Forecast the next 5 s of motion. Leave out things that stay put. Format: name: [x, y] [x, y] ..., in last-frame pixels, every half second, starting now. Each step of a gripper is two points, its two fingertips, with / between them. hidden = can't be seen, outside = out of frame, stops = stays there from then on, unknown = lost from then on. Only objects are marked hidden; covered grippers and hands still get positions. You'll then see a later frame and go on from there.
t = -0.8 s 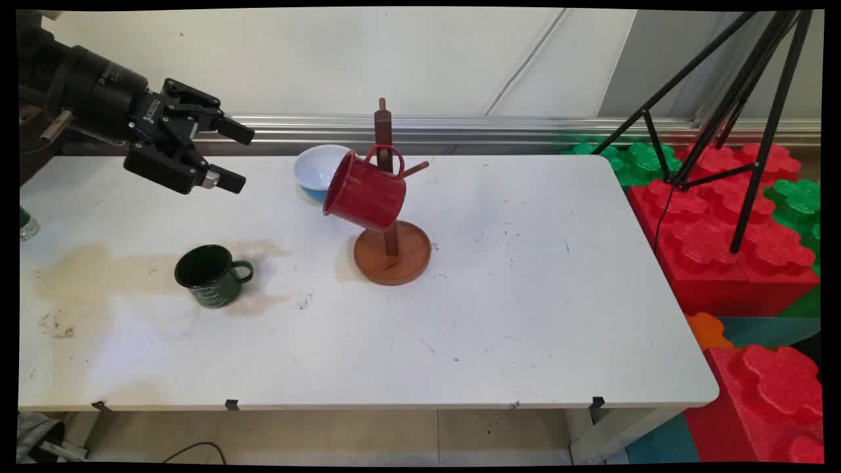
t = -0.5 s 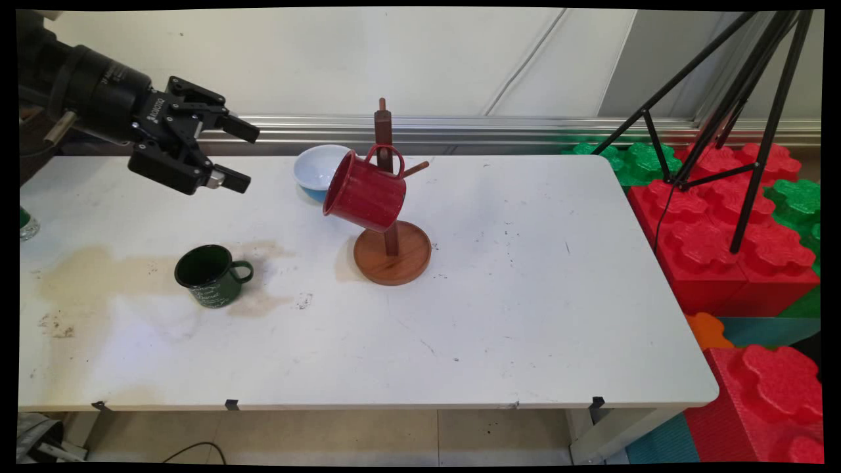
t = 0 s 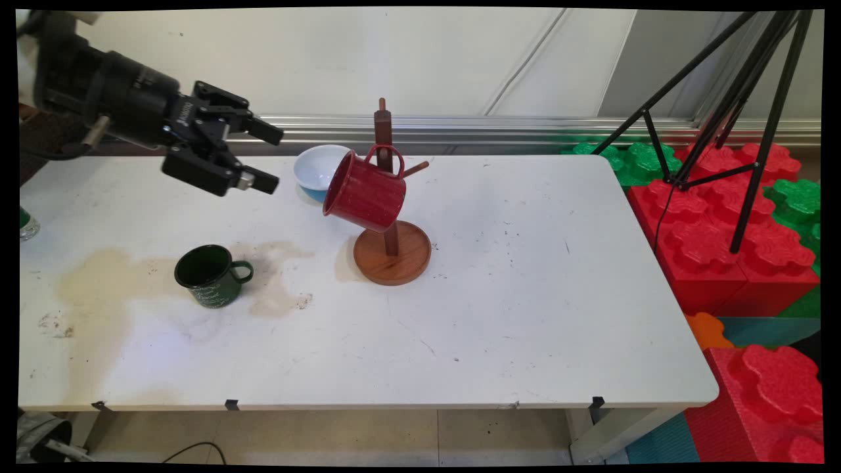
red mug: [367, 191] [367, 191] [367, 191] [368, 191] [369, 191] [372, 191] [368, 189] [361, 186] [357, 183] [361, 186] [346, 203]
black robot gripper: [276, 185]/[281, 138] [313, 203]/[312, 158] [340, 217]/[338, 179] [362, 225]/[357, 188] [380, 230]/[372, 195] [386, 227]/[381, 210] [380, 219]/[377, 211] [371, 213]/[368, 207] [366, 211]/[363, 204] [366, 217]/[364, 210] [347, 240]/[345, 231]

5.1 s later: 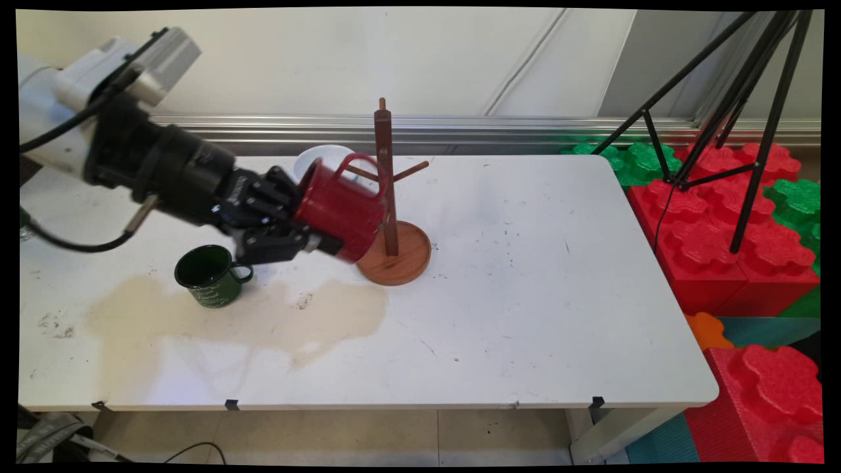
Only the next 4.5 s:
red mug: [340, 209] [292, 206] [279, 181] [278, 175] [271, 183] [253, 191] [243, 197] [241, 202] [240, 206] [239, 209]
black robot gripper: [340, 247]/[339, 238] [290, 243]/[290, 234] [276, 214]/[276, 206] [278, 206]/[278, 198] [269, 211]/[269, 203] [249, 216]/[250, 209] [238, 221]/[240, 214] [236, 227]/[237, 215] [236, 232]/[235, 215] [235, 238]/[233, 215]

